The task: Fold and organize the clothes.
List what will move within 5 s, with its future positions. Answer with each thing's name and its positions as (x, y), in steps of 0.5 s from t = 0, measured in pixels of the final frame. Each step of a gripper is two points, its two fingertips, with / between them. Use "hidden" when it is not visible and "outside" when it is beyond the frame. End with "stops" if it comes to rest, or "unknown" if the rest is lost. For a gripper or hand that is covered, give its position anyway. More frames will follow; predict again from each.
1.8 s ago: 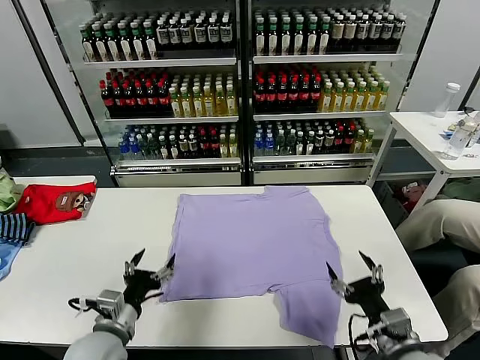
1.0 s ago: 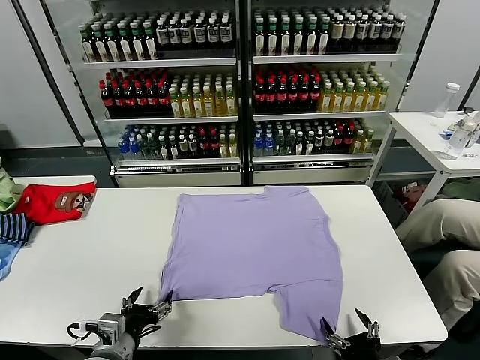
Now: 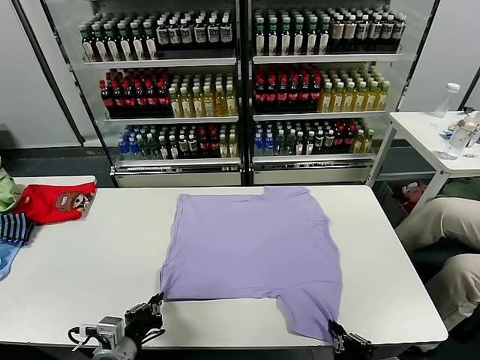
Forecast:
purple T-shirt: (257, 254) (249, 258) (245, 251) (245, 245) (244, 244) (244, 242) (244, 244) (245, 245) (244, 252) (243, 267) (243, 272)
robot's left gripper: (159, 296)/(161, 296) (145, 316)/(147, 317) (148, 287)/(149, 287) (157, 260)/(159, 260) (160, 249)/(163, 250) (144, 256)/(164, 258) (145, 268)/(168, 269) (157, 275)/(163, 276) (156, 283)/(157, 283) (132, 300)/(145, 302) (124, 260)/(153, 265)
robot's right gripper: (337, 321)/(335, 322) (337, 317)/(334, 318) (336, 275)/(333, 275) (328, 256)/(326, 256) (322, 253)/(318, 254) (340, 261)/(319, 264) (342, 277)/(318, 279) (330, 282)/(323, 282) (336, 292)/(333, 292) (339, 301)/(328, 303) (339, 240)/(311, 244)

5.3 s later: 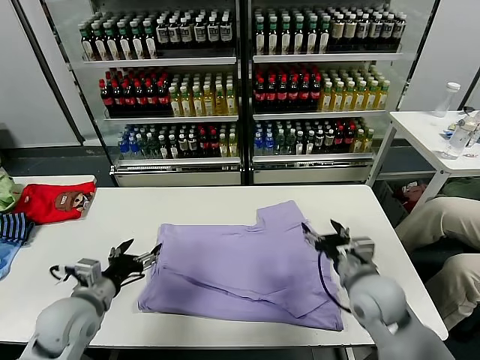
purple T-shirt: (243, 272) (243, 272) (243, 272) (241, 271) (237, 269) (236, 274) (235, 281) (236, 284) (236, 284) (231, 284) (205, 282)
robot's left gripper: (132, 241)/(160, 244) (142, 226)/(167, 229) (144, 224)/(166, 227) (155, 228)/(163, 229) (155, 226)/(156, 226) (149, 236)/(150, 236) (146, 249)/(148, 249) (140, 260)/(153, 262) (132, 274)/(158, 272) (149, 277)/(158, 276) (99, 262)/(102, 262)
robot's right gripper: (327, 215)/(300, 217) (314, 198)/(290, 197) (304, 206)/(282, 204) (295, 206)/(286, 205) (295, 200)/(293, 200) (307, 227)/(305, 227) (315, 243)/(313, 243) (325, 254)/(311, 255) (332, 262)/(300, 265) stops

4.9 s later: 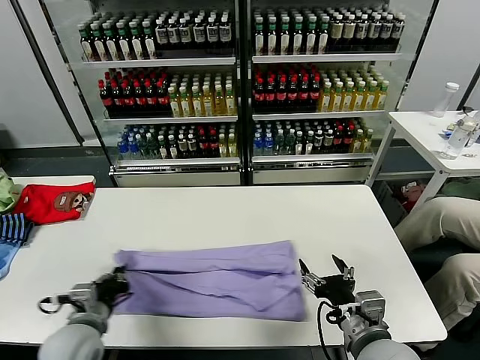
purple T-shirt: (211, 283) (179, 279) (181, 279) (191, 279) (195, 279) (195, 279) (181, 275) (157, 268) (133, 261) (193, 270) (205, 272)
robot's left gripper: (120, 266)/(122, 266) (86, 244)/(89, 244) (189, 246)/(192, 247) (202, 235)/(221, 238) (134, 265)/(164, 265) (147, 277)/(165, 274) (154, 274)/(156, 273) (60, 243)/(63, 242) (147, 249)/(149, 250) (182, 218)/(197, 218) (107, 220)/(142, 222)
robot's right gripper: (334, 259)/(301, 264) (338, 260)/(305, 264) (344, 261)/(311, 264) (340, 260)/(307, 264) (335, 261)/(303, 265) (333, 261)/(301, 265) (332, 260)/(301, 264) (331, 258)/(300, 263) (334, 261)/(302, 265) (334, 256)/(302, 261) (284, 254)/(256, 257)

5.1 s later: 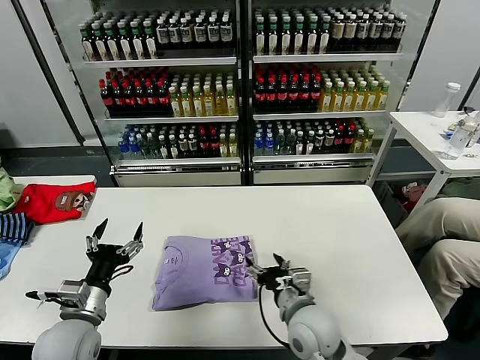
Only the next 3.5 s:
purple T-shirt: (205, 272) (205, 272) (219, 267) (247, 265) (259, 265) stops
robot's left gripper: (105, 222)/(140, 225) (107, 230)/(142, 234) (108, 235)/(143, 239) (117, 236)/(151, 240) (126, 234)/(159, 239) (124, 225)/(158, 229) (126, 220)/(159, 225) (127, 219)/(160, 225)
robot's right gripper: (274, 258)/(247, 261) (257, 267)/(239, 267) (250, 259)/(247, 259) (296, 248)/(293, 248) (340, 234)/(317, 236) (372, 218)/(338, 222) (382, 211)/(347, 216) (384, 206)/(350, 211)

